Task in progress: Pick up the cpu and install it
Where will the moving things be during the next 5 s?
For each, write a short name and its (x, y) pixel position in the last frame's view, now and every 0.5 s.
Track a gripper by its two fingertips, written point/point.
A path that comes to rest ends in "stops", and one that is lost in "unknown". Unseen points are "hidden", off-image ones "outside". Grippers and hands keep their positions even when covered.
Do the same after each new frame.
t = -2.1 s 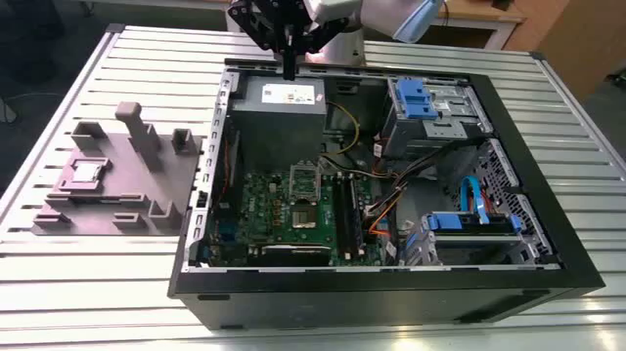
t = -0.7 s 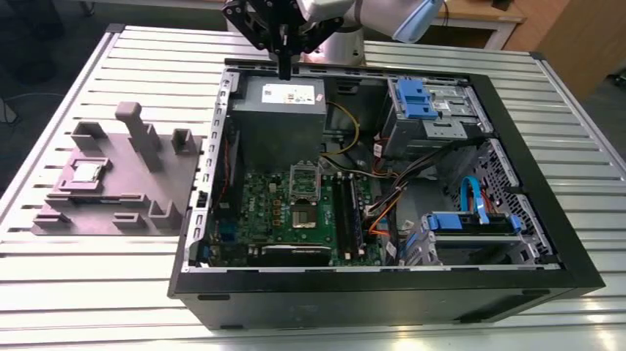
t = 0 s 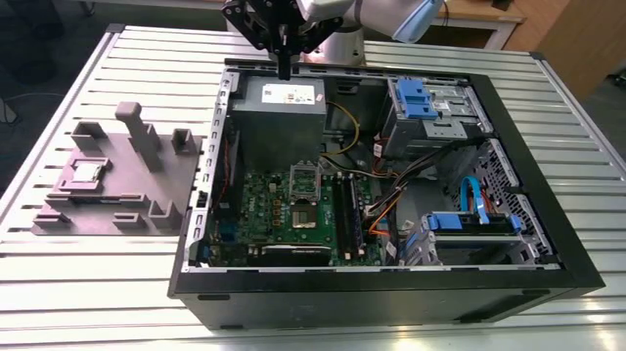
gripper: (286, 77)/(286, 77) (285, 77)/(285, 77) (281, 77)/(281, 77) (279, 77)/(279, 77) (279, 77)/(278, 77) (277, 77)/(277, 77) stops

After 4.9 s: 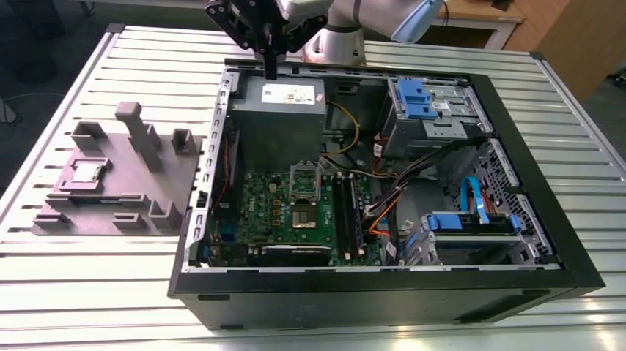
gripper: (273, 77)/(273, 77) (272, 77)/(272, 77) (270, 77)/(270, 77) (269, 77)/(269, 77) (266, 78)/(266, 78) (263, 79)/(263, 79) stops

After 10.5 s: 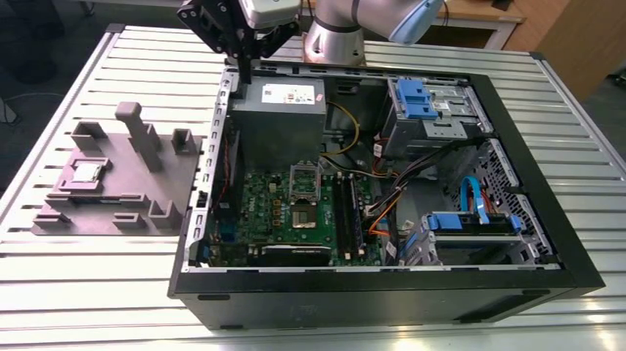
gripper: (248, 82)/(248, 82) (247, 82)/(246, 82) (245, 82)/(245, 82) (244, 82)/(244, 82) (242, 82)/(242, 82) (241, 82)/(241, 82) (239, 82)/(239, 82) stops

